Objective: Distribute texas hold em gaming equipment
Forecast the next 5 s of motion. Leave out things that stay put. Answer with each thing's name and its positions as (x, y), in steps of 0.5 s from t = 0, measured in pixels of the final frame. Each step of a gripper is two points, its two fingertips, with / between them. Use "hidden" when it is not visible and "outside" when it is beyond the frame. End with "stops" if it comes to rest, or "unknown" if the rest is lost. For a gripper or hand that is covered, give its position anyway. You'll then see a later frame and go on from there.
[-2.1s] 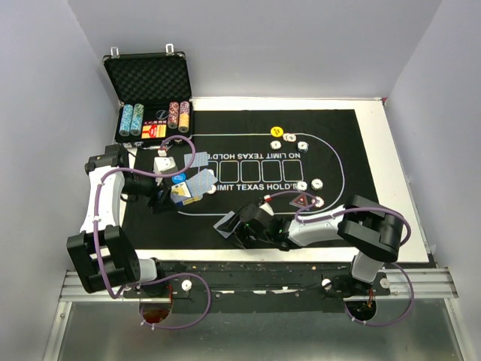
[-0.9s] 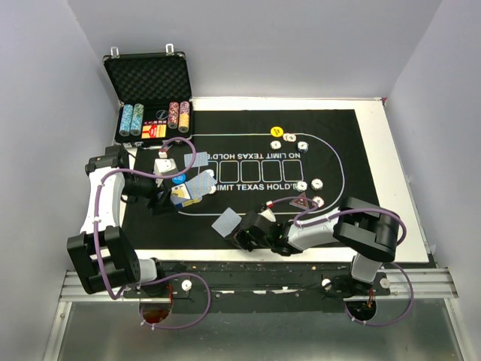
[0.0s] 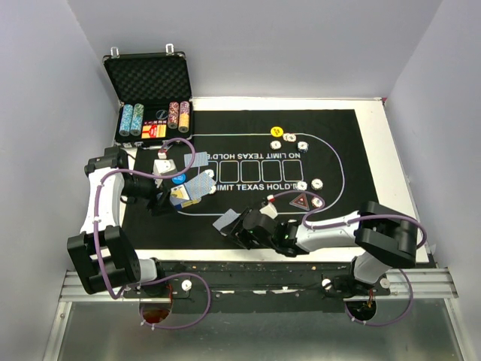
blue-backed playing card: (228, 222) (228, 222) (228, 222) (228, 222) (228, 222) (228, 222) hidden hidden (235, 216) (243, 214) (243, 214)
blue-backed playing card: (201, 184) (201, 184) (201, 185) (201, 185) (199, 185) (197, 184) (195, 184) (193, 183) (190, 183) stops
card deck with yellow and blue box: (186, 193) (186, 193) (186, 194) (186, 194) (185, 194) (183, 194) (182, 194) (180, 194) (177, 194) stops
left gripper: (177, 193)/(179, 203) (177, 193)/(179, 203) (177, 193)/(179, 204) (177, 193)/(179, 204) (176, 193)/(178, 204) (174, 193)/(176, 204) (173, 193)/(175, 204) (171, 193)/(173, 204) (168, 193)/(171, 204) stops
right gripper: (222, 229)/(228, 238) (220, 227)/(228, 236) (222, 223)/(232, 233) (226, 214)/(236, 225) (230, 204)/(238, 215) (232, 211)/(234, 223) (228, 212)/(228, 227) (228, 214)/(225, 228) (232, 215)/(227, 226) (237, 216)/(232, 225) (240, 208)/(247, 220)

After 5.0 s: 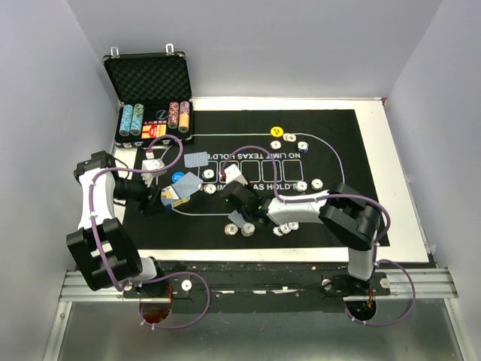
blue-backed playing card: (243, 214) (243, 214) (243, 214) (243, 214) (243, 214) (243, 214) (241, 214) hidden hidden hidden (270, 159)
right gripper: (240, 208)/(247, 220) (234, 208)/(244, 223) (235, 209)/(245, 224) (245, 206)/(259, 214) (238, 205)/(247, 222) (234, 210)/(241, 227) (230, 213)/(237, 228) (226, 211)/(232, 223) (240, 192)/(246, 200) (252, 175)/(257, 179) (259, 157)/(265, 160)

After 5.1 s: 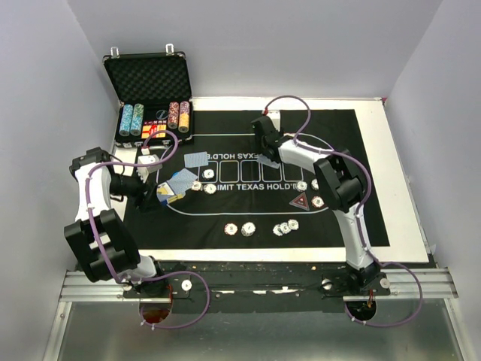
blue-backed playing card: (183, 180) (183, 180) (183, 180) (184, 181) (190, 185) (198, 190) (201, 191) (202, 191) (203, 190) (217, 190) (233, 207)
card deck with yellow and blue box: (171, 190) (171, 190) (171, 190) (173, 191) (177, 194) (184, 199) stops
left gripper: (162, 190)/(165, 200) (162, 190)/(165, 200) (162, 190)/(165, 200) (164, 191)/(166, 201) (168, 194)/(170, 204) (175, 199)/(176, 210) stops
right gripper: (261, 153)/(266, 156) (260, 161)/(265, 165) (261, 163)/(266, 167) (259, 157)/(263, 166) (249, 152)/(247, 163) (232, 173)/(230, 181) (213, 186)/(211, 191) (212, 186)/(211, 189) (213, 185)/(213, 187) (231, 180)/(231, 183) (247, 184)/(248, 187)

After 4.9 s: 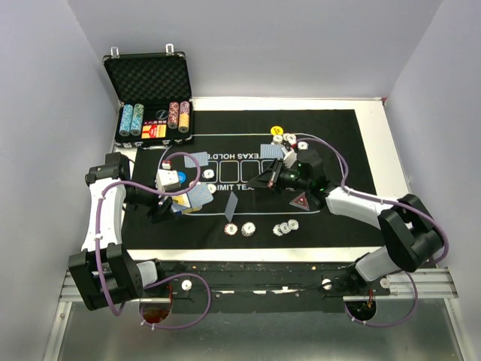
blue-backed playing card: (231, 206) (244, 211) (247, 213) (250, 212) (252, 211) (254, 211) (256, 211) (259, 213) (274, 215) (296, 220) (296, 220)
right gripper: (247, 183)/(247, 186) (251, 185)/(252, 191) (240, 198)/(241, 209) (249, 204)/(249, 213) (248, 205)/(250, 214) (244, 206)/(249, 215) (240, 206)/(247, 216) (244, 209)/(252, 218) (258, 210)/(266, 218) (269, 200)/(276, 209) (231, 167)/(228, 180)

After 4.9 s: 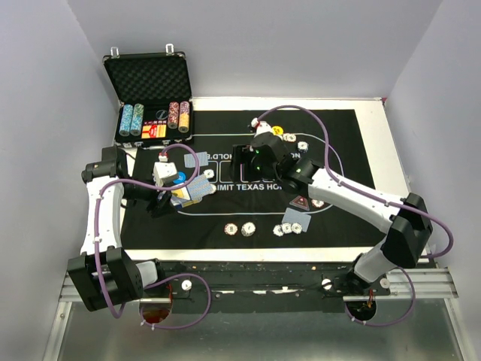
blue-backed playing card with black pips: (198, 187) (199, 187) (200, 186) (201, 185) (201, 185) (206, 184) (204, 184) (204, 184) (207, 182) (214, 177) (215, 174)
right gripper: (233, 165)/(231, 179) (221, 171)/(218, 183) (209, 177)/(204, 187) (207, 179)/(203, 187) (210, 181)/(209, 185) (217, 176)/(217, 179) (218, 178)/(214, 183) (215, 180)/(213, 183) (217, 178)/(217, 181) (225, 168)/(225, 171) (227, 160)/(227, 162)

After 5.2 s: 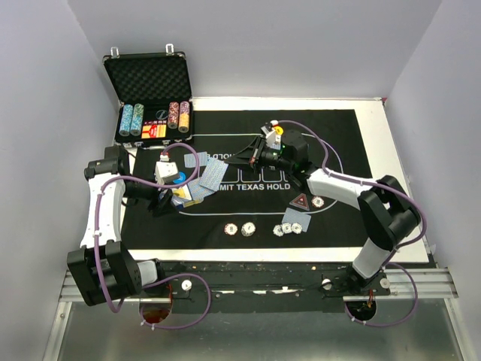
blue-backed playing card with black pips: (213, 174) (213, 177) (215, 172) (221, 188) (221, 188) (221, 188) (220, 191) (222, 202) (225, 211) (225, 217) (225, 217)
right gripper: (225, 159)/(225, 162) (228, 162)/(228, 165) (219, 148)/(220, 151) (218, 140)/(220, 144) (230, 158)/(229, 163) (224, 160)/(222, 168) (218, 169)/(216, 179) (220, 180)/(221, 193) (228, 174)/(228, 186) (235, 156)/(231, 165) (207, 175)/(202, 184)

